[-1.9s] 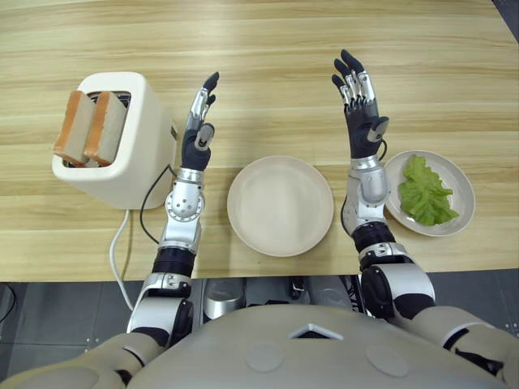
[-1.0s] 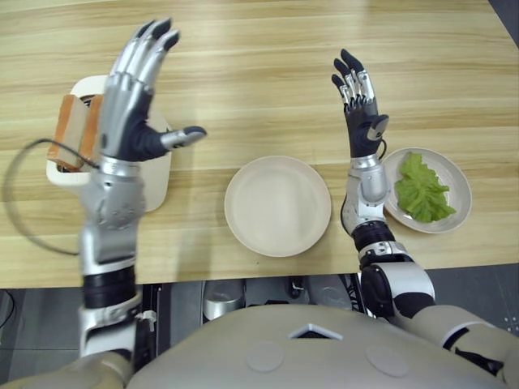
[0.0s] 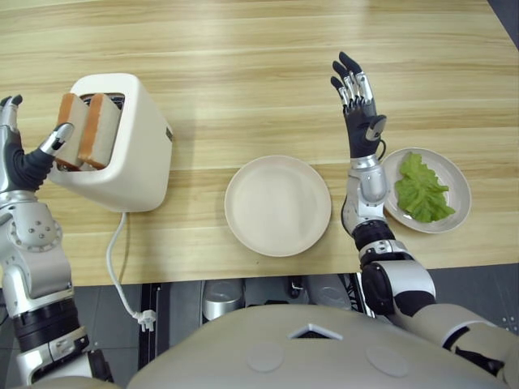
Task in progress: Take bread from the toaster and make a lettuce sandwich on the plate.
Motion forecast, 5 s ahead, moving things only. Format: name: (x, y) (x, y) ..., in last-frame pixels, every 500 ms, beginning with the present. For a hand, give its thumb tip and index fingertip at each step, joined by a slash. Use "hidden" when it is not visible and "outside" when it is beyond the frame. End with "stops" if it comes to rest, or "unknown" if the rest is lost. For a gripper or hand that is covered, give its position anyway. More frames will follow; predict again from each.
bread slice: (76, 132) (75, 130) (70, 125) (41, 76) (182, 86) (272, 188) (284, 209) (287, 208) stops
left robot hand: (71, 126)/(20, 97) (76, 134)/(43, 113) (73, 134)/(49, 118) (62, 126)/(40, 113) (242, 113)/(231, 86) (264, 179)/(258, 159) (278, 197)/(275, 179) (277, 190)/(275, 167) (274, 181)/(270, 150) (271, 174)/(266, 137) (270, 175)/(265, 138)
right robot hand: (384, 118)/(341, 53) (383, 120)/(341, 55) (382, 122)/(341, 56) (383, 122)/(344, 55) (413, 132)/(404, 42) (415, 155)/(421, 87) (404, 181)/(421, 129) (403, 194)/(420, 149) (404, 203)/(419, 165) (409, 208)/(419, 180) (410, 196)/(411, 176)

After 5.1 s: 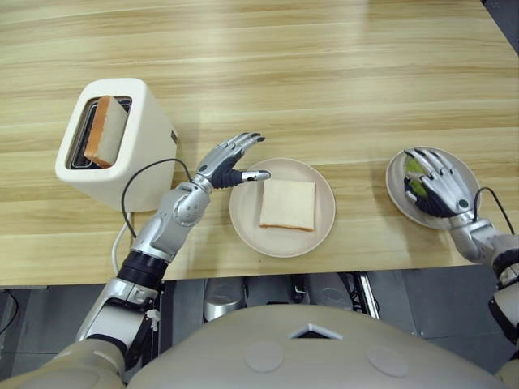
green lettuce leaf: (428, 186) (433, 190) (433, 190) (433, 188) (439, 187) (438, 174) (416, 146) (336, 148) (277, 192) (277, 200) (277, 201)
left robot hand: (270, 175)/(264, 139) (269, 169)/(263, 133) (265, 168)/(258, 132) (260, 170)/(252, 136) (260, 172)/(251, 139) (261, 170)/(252, 137) (261, 167)/(252, 133) (254, 155)/(243, 121) (230, 139)/(217, 102) (231, 141)/(218, 106) (225, 134)/(207, 69)
right robot hand: (407, 193)/(407, 174) (388, 162)/(387, 147) (414, 173)/(421, 148) (429, 201)/(449, 157) (431, 204)/(449, 173) (431, 189)/(441, 171) (411, 156)/(413, 142) (340, 157)/(336, 142) (283, 196)/(275, 186) (306, 199)/(282, 155) (320, 183)/(299, 124)

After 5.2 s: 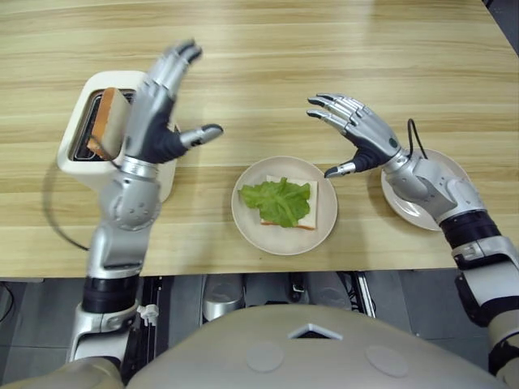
bread slice: (289, 205) (289, 205) (289, 205) (289, 205) (289, 205) (290, 204) (291, 204) (292, 205) (295, 209) (297, 212) (298, 212)
bread slice: (105, 130) (105, 130) (104, 125) (75, 74) (103, 71) (182, 120) (261, 169) (293, 191) (293, 193) stops
green lettuce leaf: (277, 201) (277, 201) (277, 201) (277, 201) (277, 201) (277, 201) (277, 202) (278, 204) (280, 206) stops
left robot hand: (222, 130)/(201, 50) (148, 137)/(107, 89) (113, 138)/(78, 115) (73, 80)/(42, 61) (96, 67)/(67, 47) (174, 110)/(155, 94) (252, 152)/(244, 140) (274, 154)/(265, 131) (259, 129)/(242, 85) (244, 103)/(219, 38) (240, 149)/(224, 102)
right robot hand: (325, 174)/(307, 112) (327, 173)/(314, 108) (329, 171)/(318, 106) (328, 171)/(319, 106) (327, 189)/(311, 127) (327, 218)/(299, 161) (326, 247)/(287, 195) (337, 254)/(283, 208) (355, 246)/(285, 206) (373, 239)/(287, 204) (371, 244)/(310, 221)

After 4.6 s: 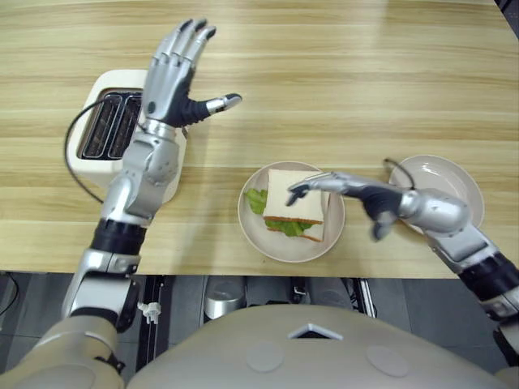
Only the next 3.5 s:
bread slice: (298, 212) (298, 212) (298, 212) (302, 201) (300, 156) (297, 131) (302, 128) (307, 128)
bread slice: (294, 197) (294, 197) (294, 197) (298, 185) (297, 141) (293, 116) (299, 112) (304, 112)
green lettuce leaf: (282, 210) (282, 210) (282, 210) (288, 198) (289, 154) (286, 129) (291, 126) (295, 127)
round beige plate: (291, 211) (291, 211) (291, 211) (296, 198) (295, 154) (291, 128) (297, 124) (302, 125)
left robot hand: (241, 98)/(215, 29) (239, 161)/(226, 120) (238, 225)/(238, 210) (251, 230)/(254, 222) (265, 194)/(269, 185) (273, 172)/(277, 162) (239, 139)/(244, 103) (212, 118)/(219, 61)
right robot hand: (377, 237)/(287, 203) (369, 246)/(315, 226) (361, 254)/(344, 248) (345, 257)/(335, 254) (315, 218)/(306, 213) (306, 184)/(299, 179) (356, 142)/(327, 92) (395, 115)/(348, 31)

